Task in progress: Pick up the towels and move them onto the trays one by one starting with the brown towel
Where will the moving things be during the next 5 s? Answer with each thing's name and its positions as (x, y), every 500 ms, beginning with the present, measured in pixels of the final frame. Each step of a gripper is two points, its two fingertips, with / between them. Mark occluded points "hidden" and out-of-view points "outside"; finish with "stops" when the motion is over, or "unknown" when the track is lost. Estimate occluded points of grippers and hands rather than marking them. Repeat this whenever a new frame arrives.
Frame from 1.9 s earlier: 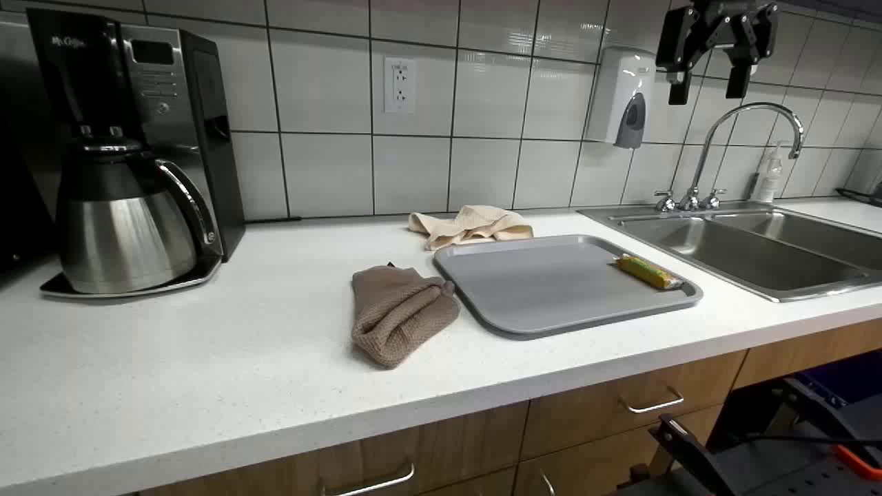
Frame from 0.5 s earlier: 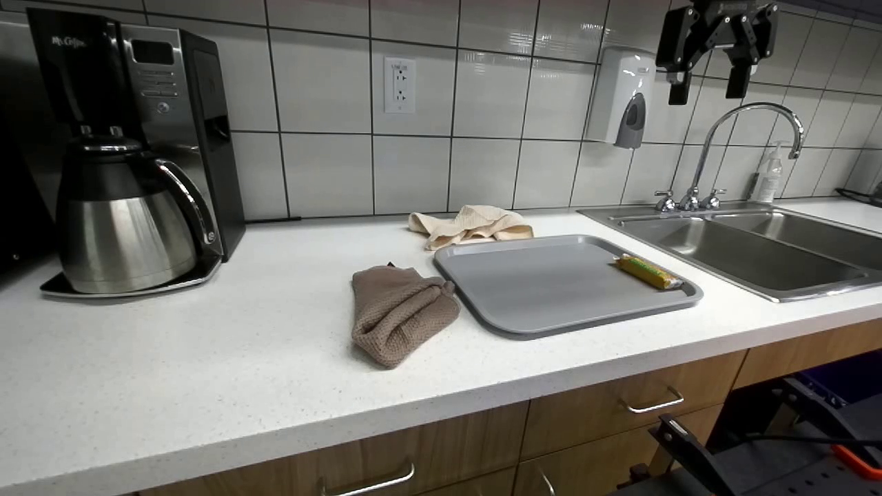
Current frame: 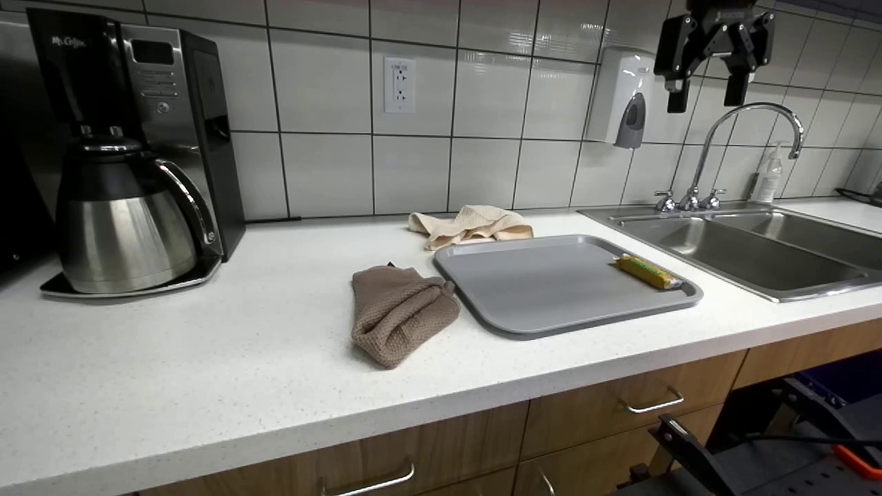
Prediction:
gripper: (729, 106)/(680, 113) (709, 119)/(662, 126) (681, 139)/(631, 144) (629, 160)/(572, 166) (587, 176)/(526, 181) (549, 193)/(488, 199) (501, 215)/(440, 222) (464, 234)/(403, 240) (443, 256)/(380, 262) (432, 280)/(368, 287) (428, 298)/(365, 306)

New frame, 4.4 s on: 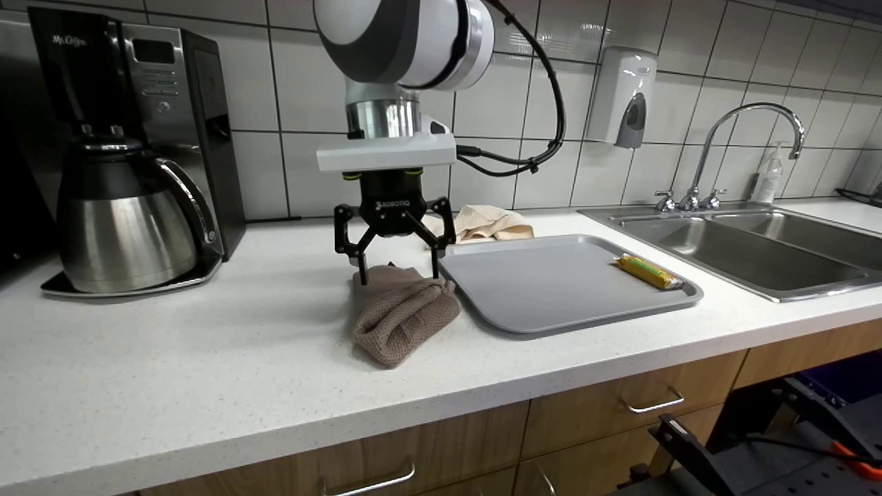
brown towel: (401, 313) (402, 313) (403, 314) (404, 314) (407, 313) (407, 303) (411, 275) (415, 248) (442, 231) (480, 219) (521, 208)
gripper: (433, 275)/(368, 282) (429, 296)/(366, 304) (428, 301)/(366, 308) (411, 311)/(384, 315) (399, 312)/(395, 313) (389, 283)/(385, 283) (385, 226)/(381, 226) (401, 188)/(398, 188) (446, 167)/(443, 167) (487, 153)/(484, 153) (531, 142)/(528, 142)

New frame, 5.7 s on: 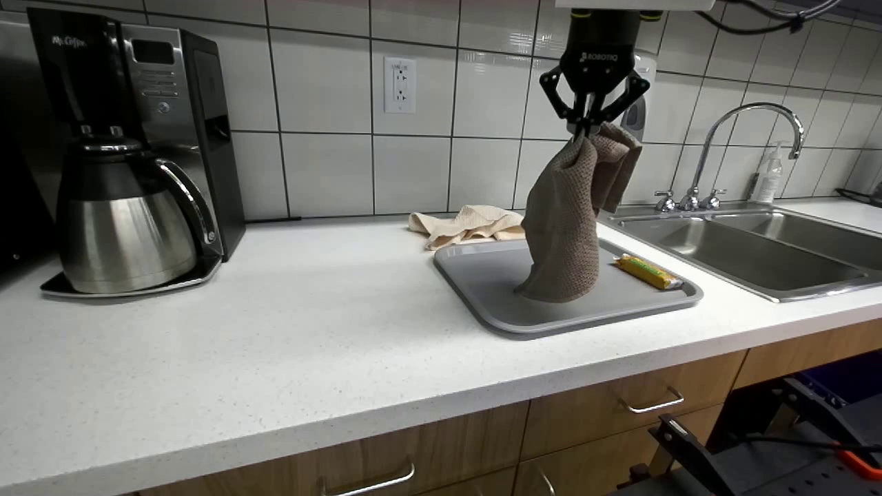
brown towel: (572, 212) (575, 224) (566, 239) (558, 255) (550, 271) (546, 282) (543, 287) stops
gripper: (579, 151)/(575, 151) (581, 163)/(578, 163) (568, 183)/(564, 183) (558, 203)/(555, 203) (553, 231)/(550, 231) (553, 253)/(550, 253) (557, 273)/(554, 273) (559, 271)/(536, 274) (563, 225)/(504, 231) (576, 193)/(512, 200) (575, 197)/(512, 204)

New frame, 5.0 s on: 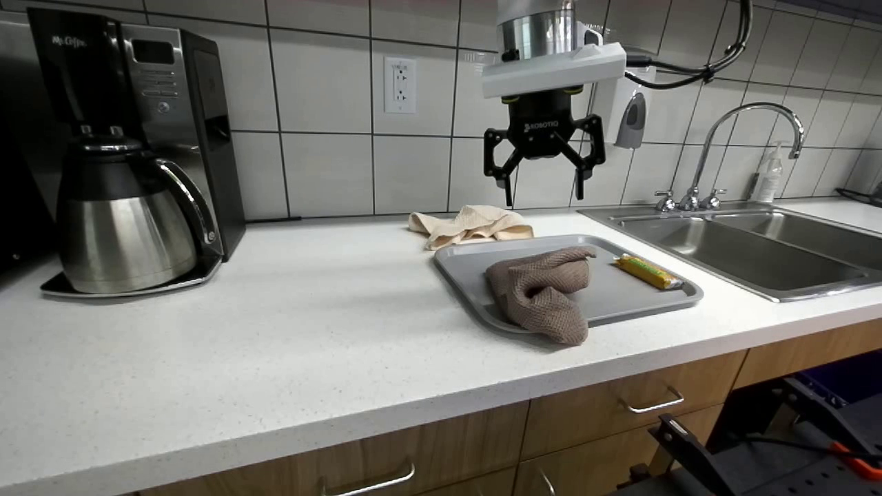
gripper: (575, 197)/(512, 204) (575, 197)/(512, 204) (574, 197)/(511, 203) (561, 195)/(502, 195) (557, 194)/(505, 189) (547, 194)/(501, 188) (539, 198)/(498, 189) (526, 205)/(491, 194) (518, 211)/(486, 199) (511, 215)/(481, 202) (505, 220)/(478, 207)

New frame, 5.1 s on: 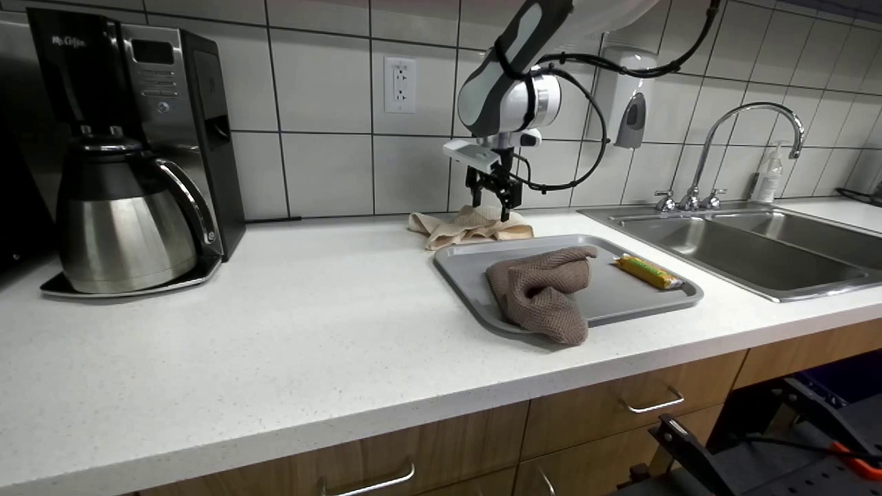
cream towel: (470, 227) (470, 227) (470, 228) (470, 228) (470, 228) (470, 227) (471, 225) (471, 223) (474, 216) (481, 209) (491, 208)
gripper: (505, 220)/(477, 207) (505, 223)/(478, 210) (506, 228)/(480, 217) (507, 233)/(480, 222) (502, 233)/(483, 225) (493, 228)/(490, 227) (492, 227)/(490, 227) (489, 218)/(487, 217) (492, 204)/(490, 203) (501, 193)/(499, 192) (507, 184)/(504, 182)

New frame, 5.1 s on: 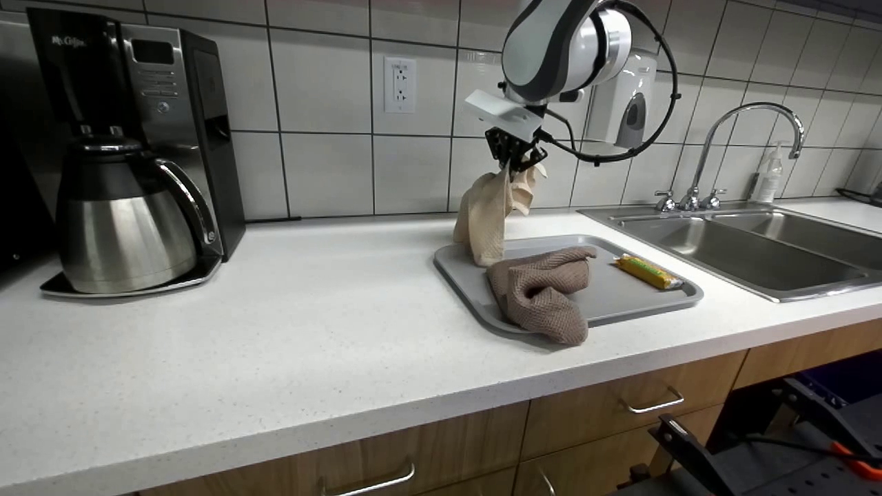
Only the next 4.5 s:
cream towel: (492, 208) (498, 200) (506, 202) (509, 217) (505, 235) (509, 248) (511, 255) (509, 257) stops
gripper: (508, 182)/(505, 181) (509, 167)/(506, 165) (515, 162)/(512, 160) (520, 181)/(516, 179) (512, 207)/(508, 205) (519, 226)/(516, 225) (518, 237)/(514, 236) (516, 256)/(512, 255) (520, 264)/(507, 261) (530, 253)/(491, 245)

